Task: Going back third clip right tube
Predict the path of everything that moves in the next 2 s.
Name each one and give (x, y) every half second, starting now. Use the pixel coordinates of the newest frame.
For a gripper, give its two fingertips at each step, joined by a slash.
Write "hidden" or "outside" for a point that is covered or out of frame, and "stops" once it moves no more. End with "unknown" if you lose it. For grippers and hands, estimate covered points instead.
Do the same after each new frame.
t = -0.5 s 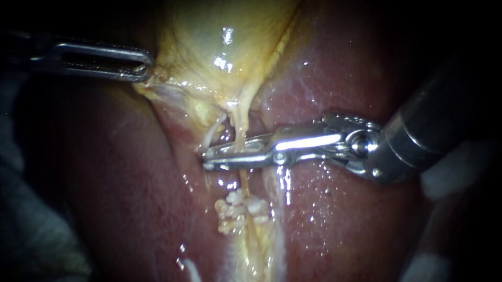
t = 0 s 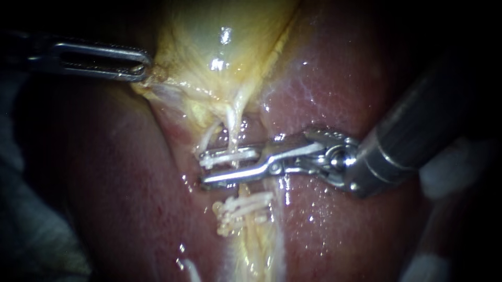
white surgical clip: (229, 158) (234, 146) (238, 143) (231, 145) (231, 145)
right gripper: (202, 157)/(202, 183) (210, 151)/(211, 175) (249, 132)/(247, 170) (282, 129)/(280, 175) (290, 132)/(287, 181)

